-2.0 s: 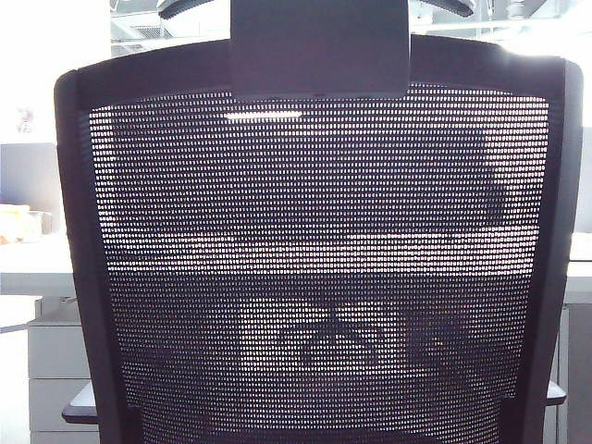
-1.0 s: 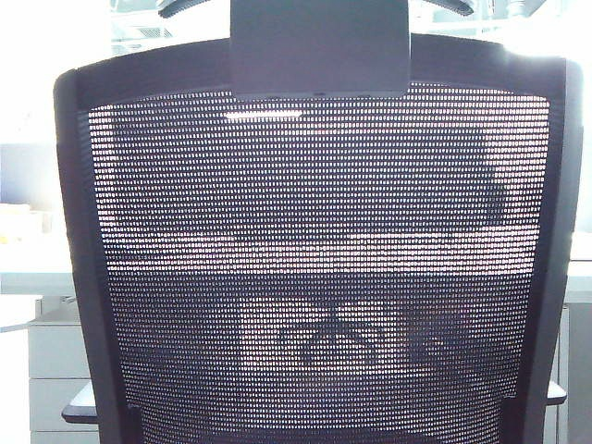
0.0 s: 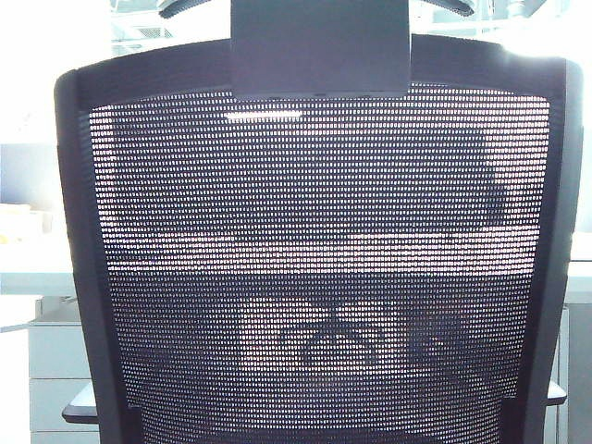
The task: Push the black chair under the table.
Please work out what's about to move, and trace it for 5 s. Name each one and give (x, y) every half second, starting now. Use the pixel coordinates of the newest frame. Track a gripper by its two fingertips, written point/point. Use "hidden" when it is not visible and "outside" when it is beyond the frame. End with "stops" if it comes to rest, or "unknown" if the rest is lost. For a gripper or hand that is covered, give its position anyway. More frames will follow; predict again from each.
black mesh office chair: (319, 229) (319, 229) (319, 229) (319, 229) (319, 229) (318, 229) (317, 230) (317, 231) (316, 232) (315, 236) (315, 242)
robot's left gripper: outside (15, 28)/(15, 28) (78, 66)/(78, 66) (98, 94)/(98, 94) (103, 114)/(103, 114) (103, 114)/(103, 114) (103, 121)/(103, 121) (114, 140)/(114, 140) (122, 145)/(122, 145) (123, 143)/(123, 143) (137, 149)/(137, 149)
robot's right gripper: outside outside (574, 2)/(574, 2) (555, 49)/(555, 49) (533, 81)/(533, 81) (522, 99)/(522, 100) (518, 116)/(518, 116) (501, 134)/(501, 134) (493, 139)/(493, 139) (477, 134)/(477, 134) (468, 136)/(468, 136)

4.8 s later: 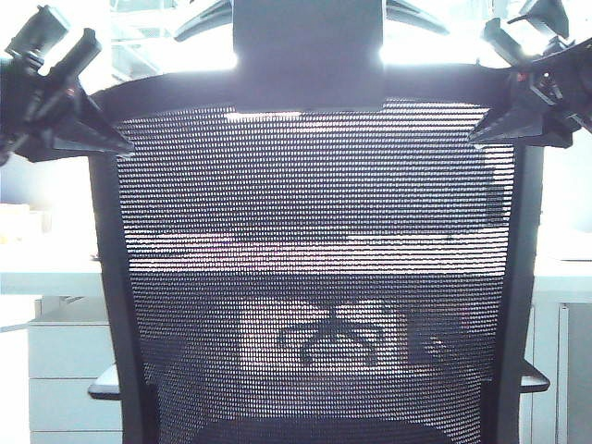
black mesh office chair: (315, 241) (314, 245) (313, 248) (307, 251) (304, 253) (301, 254) stops
robot's left gripper: (128, 146)/(128, 146) (155, 144)/(155, 144) (173, 163)/(173, 163) (182, 169)/(182, 169) (187, 169)/(187, 169) (181, 165)/(181, 165) (182, 155)/(182, 155) (167, 88)/(167, 88) outside outside outside
robot's right gripper: (473, 135)/(473, 135) (452, 140)/(452, 140) (434, 150)/(434, 150) (433, 151)/(433, 151) (427, 146)/(427, 146) (419, 150)/(419, 150) (419, 142)/(419, 142) (445, 100)/(445, 100) outside outside outside

